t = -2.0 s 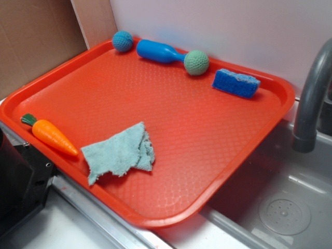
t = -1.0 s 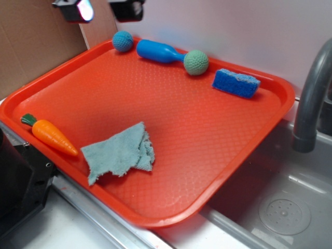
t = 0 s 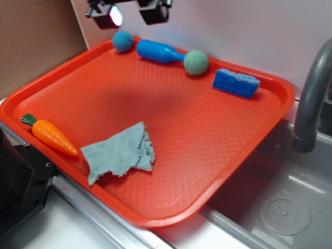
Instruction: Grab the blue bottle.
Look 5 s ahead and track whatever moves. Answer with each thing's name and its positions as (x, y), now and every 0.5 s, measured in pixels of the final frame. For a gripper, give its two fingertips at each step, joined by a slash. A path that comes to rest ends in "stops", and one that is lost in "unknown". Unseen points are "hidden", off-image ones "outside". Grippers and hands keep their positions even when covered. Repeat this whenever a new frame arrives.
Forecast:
blue plastic bottle: (160, 52) (160, 52) (160, 52) (155, 52) (147, 51) (149, 52) (153, 50) (154, 51) (153, 52) (146, 48) (146, 48)
green dimpled ball: (196, 63) (196, 63) (196, 63) (191, 63) (184, 62) (192, 63) (197, 63) stops
robot's right gripper: (119, 24)/(156, 19) (145, 38)/(178, 36) (157, 45)/(191, 43) (152, 53)/(185, 52) (130, 51)/(163, 46) (117, 32)/(152, 25) (136, 47)/(169, 43) (142, 53)/(174, 50) (137, 58)/(160, 55) (113, 31)/(123, 28) (111, 14)/(125, 11)

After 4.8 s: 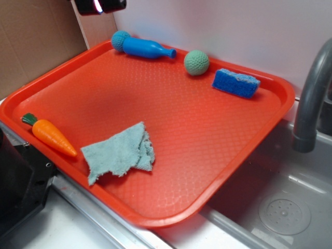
blue plastic bottle: (146, 48) (146, 48) (148, 49) (148, 51) (115, 62) (89, 75) (83, 80) (94, 70) (113, 56) (125, 59) (115, 51)
green dimpled ball: (197, 63) (197, 63) (197, 63) (197, 63) (197, 63) (197, 63) (197, 63) (197, 63) (197, 63) (186, 61) (168, 55)
blue dimpled ball: (121, 41) (121, 41) (121, 41) (121, 41) (111, 48) (109, 47) (115, 43) (116, 42) (117, 42) (116, 44) hidden
robot's right gripper: (106, 15)/(116, 13) (127, 25)/(151, 22) (132, 45)/(164, 41) (132, 53)/(163, 49) (109, 60)/(125, 58) (95, 39)/(106, 38) (71, 44)/(92, 37) (35, 63)/(69, 43) (78, 58)/(107, 42) (104, 71)/(132, 60) (92, 69)/(119, 59)

